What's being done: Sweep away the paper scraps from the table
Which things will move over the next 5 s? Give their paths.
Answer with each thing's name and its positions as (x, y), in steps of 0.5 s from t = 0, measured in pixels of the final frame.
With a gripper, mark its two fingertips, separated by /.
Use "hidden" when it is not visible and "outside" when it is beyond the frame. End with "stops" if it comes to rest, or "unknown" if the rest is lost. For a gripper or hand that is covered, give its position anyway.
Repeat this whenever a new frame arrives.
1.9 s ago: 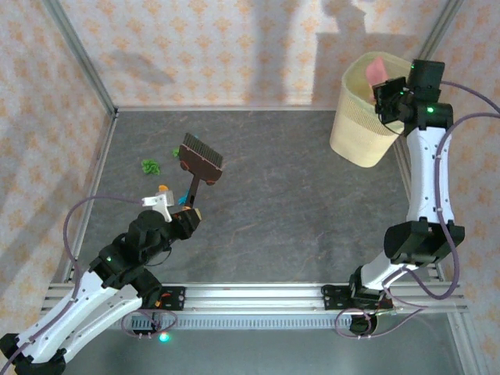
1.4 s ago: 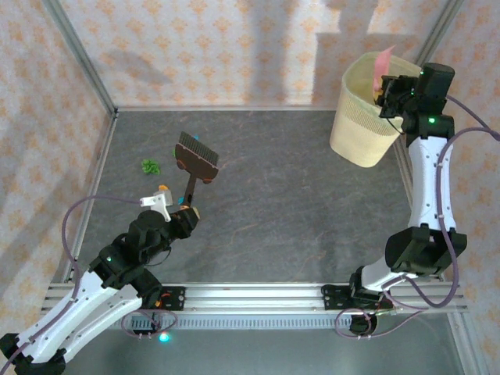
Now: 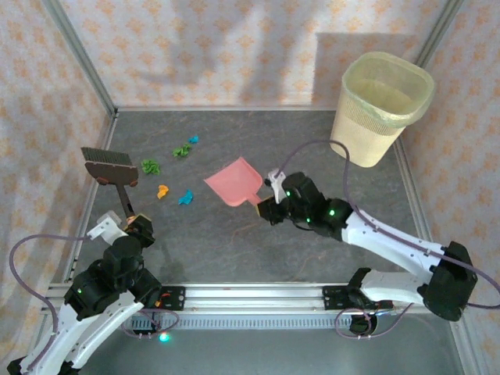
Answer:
brown hand brush: (113, 175) (107, 166) (131, 166) (155, 166) (175, 168) (184, 178) (197, 189) (206, 189) (211, 182) (207, 174) (172, 165)
pink dustpan: (236, 184) (230, 203) (228, 210) (227, 217) (225, 222) (225, 222) (225, 223) (225, 221) (226, 218) stops
blue paper scrap: (185, 198) (185, 198) (185, 198) (185, 198) (185, 198) hidden hidden hidden hidden hidden (219, 202)
robot's left gripper: (136, 219)/(141, 215) (132, 210)/(138, 206) (157, 176)/(165, 173) (162, 190)/(171, 191) (162, 196)/(170, 199) (169, 204)/(176, 207) (179, 214)/(186, 217) (188, 221)/(195, 225) (196, 224)/(203, 228) (184, 199)/(192, 202) (151, 193)/(159, 195)
robot's right gripper: (258, 205)/(262, 203) (258, 222)/(260, 219) (248, 227)/(251, 224) (250, 233)/(252, 230) (250, 233)/(252, 230) (249, 233)/(252, 230) (248, 232)/(251, 229) stops

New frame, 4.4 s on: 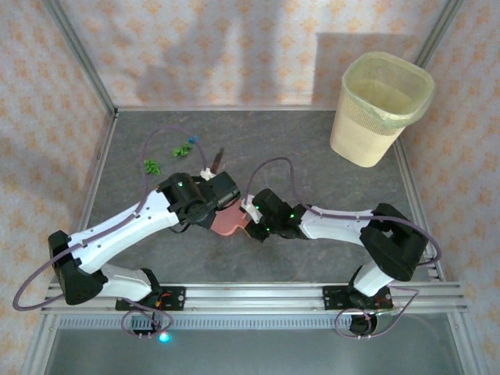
brown hand brush: (214, 176) (179, 167) (164, 167) (185, 175) (209, 178) (225, 181) (229, 175) (218, 163) (201, 157) (187, 154) (172, 152)
pink dustpan: (227, 216) (225, 216) (223, 216) (223, 217) (226, 215) (233, 207) (239, 201) (244, 197) (254, 183) (268, 156) (281, 128)
blue paper scrap: hidden hidden (219, 202) (218, 203) (218, 205) hidden hidden (251, 194) (260, 183) (267, 162) (274, 140)
orange paper scrap: hidden hidden hidden hidden hidden hidden hidden (247, 184) (252, 175) (259, 153) (265, 130)
robot's left gripper: (193, 207)/(200, 210) (149, 192)/(157, 194) (160, 200)/(167, 203) (168, 208)/(175, 210) (195, 221)/(202, 224) (204, 224)/(211, 227) (211, 217)/(218, 220) (203, 203)/(211, 205) (195, 203)/(202, 203) (181, 201)/(188, 199) (182, 203)/(189, 201)
robot's right gripper: (249, 228)/(252, 225) (247, 229)/(250, 226) (247, 229)/(250, 226) (248, 229)/(250, 226) (249, 228)/(252, 225) (254, 220)/(257, 217) (256, 216)/(259, 213) (263, 215)/(266, 213) (270, 210)/(274, 208) (275, 198)/(279, 196) (291, 157)/(296, 156)

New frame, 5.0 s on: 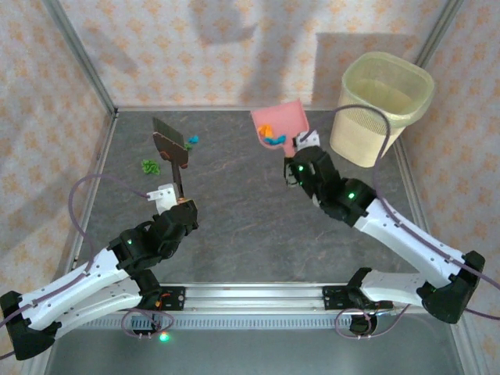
brown hand brush: (172, 152) (175, 153) (176, 154) (175, 154) (174, 154) (174, 154) (159, 149) (139, 142) (120, 136) (112, 159) (122, 161)
pink dustpan: (281, 128) (343, 83) (372, 63) (373, 63) (370, 75) (376, 69) (334, 107) (280, 156) (225, 205) (222, 203) (220, 207)
blue paper scrap: (274, 140) (339, 91) hidden hidden hidden hidden hidden hidden hidden hidden hidden
orange paper scrap: (265, 130) (346, 88) hidden hidden hidden hidden hidden hidden hidden hidden hidden
robot's left gripper: (182, 203)/(189, 201) (183, 204)/(190, 203) (184, 205)/(191, 204) (183, 205)/(191, 204) (183, 205)/(190, 204) (183, 205)/(190, 204) (172, 204)/(179, 202) (147, 203)/(154, 200) (149, 180)/(156, 174) (145, 178)/(148, 171) (154, 165)/(155, 157)
robot's right gripper: (290, 158)/(296, 157) (350, 99)/(355, 102) (374, 87)/(376, 92) (373, 74)/(373, 80) (369, 84)/(368, 90) (374, 79)/(372, 85) (333, 98)/(336, 102) (263, 192)/(267, 190) (248, 222)/(251, 219) (245, 221)/(248, 218) (245, 224)/(247, 221)

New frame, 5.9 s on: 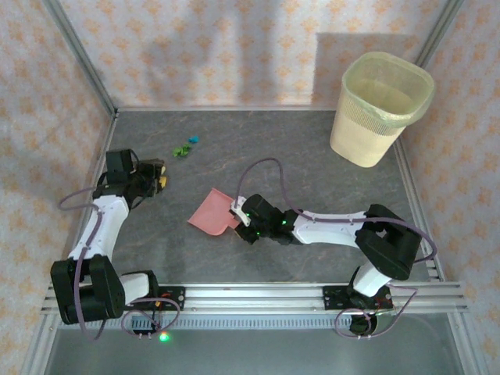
brown hand brush: (141, 166) (152, 176) (151, 176) (146, 174) (142, 172) (163, 173) (192, 174) (207, 169) (220, 167) (221, 163) (173, 108)
pink dustpan: (216, 213) (216, 213) (217, 213) (217, 214) (217, 214) (221, 210) (225, 206) (227, 203) stops
round green paper scrap: hidden (150, 185) hidden hidden hidden hidden (222, 185) hidden hidden hidden (230, 186)
robot's left gripper: (163, 177)/(163, 170) (171, 196)/(172, 189) (155, 187)/(159, 181) (135, 202)/(143, 198) (144, 207)/(151, 205) (162, 209)/(170, 208) (188, 213)/(196, 215) (191, 198)/(199, 199) (207, 198)/(214, 201) (205, 199)/(213, 201) (177, 156)/(185, 156)
robot's right gripper: (238, 227)/(241, 224) (239, 228)/(241, 225) (239, 229)/(242, 225) (239, 229)/(242, 225) (239, 229)/(242, 226) (239, 228)/(242, 225) (243, 222)/(246, 219) (247, 219)/(250, 216) stops

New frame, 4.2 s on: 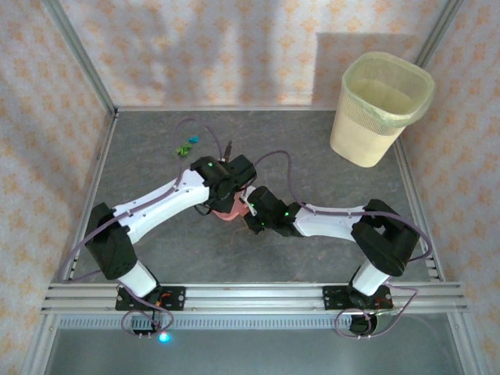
brown hand brush: (226, 168) (202, 141) (172, 109) (177, 117) (190, 132) (204, 141) (216, 152) (222, 162) (226, 171) (230, 171) (230, 148)
pink dustpan: (227, 201) (227, 200) (227, 200) (227, 200) (227, 200) (227, 200) (227, 200) (231, 198) (236, 195) (240, 191) (241, 191)
robot's left gripper: (210, 200)/(217, 203) (198, 189)/(206, 191) (179, 146)/(187, 146) (180, 149)/(186, 150) (188, 158)/(194, 161) (200, 167)/(206, 171) (207, 180)/(212, 185) (206, 191)/(212, 196) (207, 199)/(213, 204) (208, 194)/(214, 199) (211, 174)/(218, 177)
robot's right gripper: (249, 217)/(252, 214) (249, 217)/(252, 214) (249, 216)/(252, 214) (249, 217)/(252, 214) (249, 217)/(252, 214) (249, 217)/(252, 214) (249, 216)/(252, 214) (252, 213)/(255, 211) (256, 209)/(260, 207) stops

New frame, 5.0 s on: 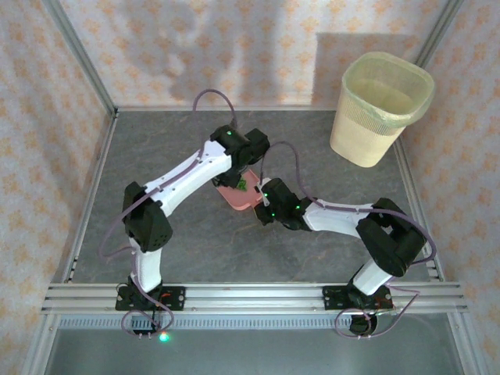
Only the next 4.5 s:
brown hand brush: (230, 148) (234, 157) (232, 164) (236, 167) (236, 168) (216, 134) (193, 147) (195, 160) (192, 161) (188, 163)
pink dustpan: (241, 191) (241, 191) (242, 189) (243, 189) (245, 189) (248, 189) (254, 182) (261, 175) (269, 151) (308, 108)
round green paper scrap: (239, 184) (239, 184) (241, 183) (245, 184) (248, 186) (252, 186) (260, 181) (269, 179) (275, 155) (310, 112)
long green paper scrap: hidden hidden hidden hidden hidden (243, 190) (249, 185) (256, 183) (262, 158) (298, 114)
small blue paper scrap: hidden hidden hidden hidden hidden (244, 179) (250, 172) (256, 168) (262, 143) (293, 101)
robot's left gripper: (211, 174)/(218, 177) (216, 181)/(222, 185) (214, 190)/(221, 194) (219, 197)/(226, 201) (218, 197)/(225, 200) (202, 181)/(210, 182) (189, 195)/(196, 194) (193, 208)/(200, 208) stops
robot's right gripper: (259, 209)/(262, 208) (258, 209)/(262, 207) (258, 207)/(261, 206) (257, 206)/(261, 205) (260, 207)/(263, 205) (264, 208)/(268, 206) (270, 205)/(273, 203) (276, 199)/(280, 198) (278, 184)/(282, 183) (302, 139)/(307, 139)

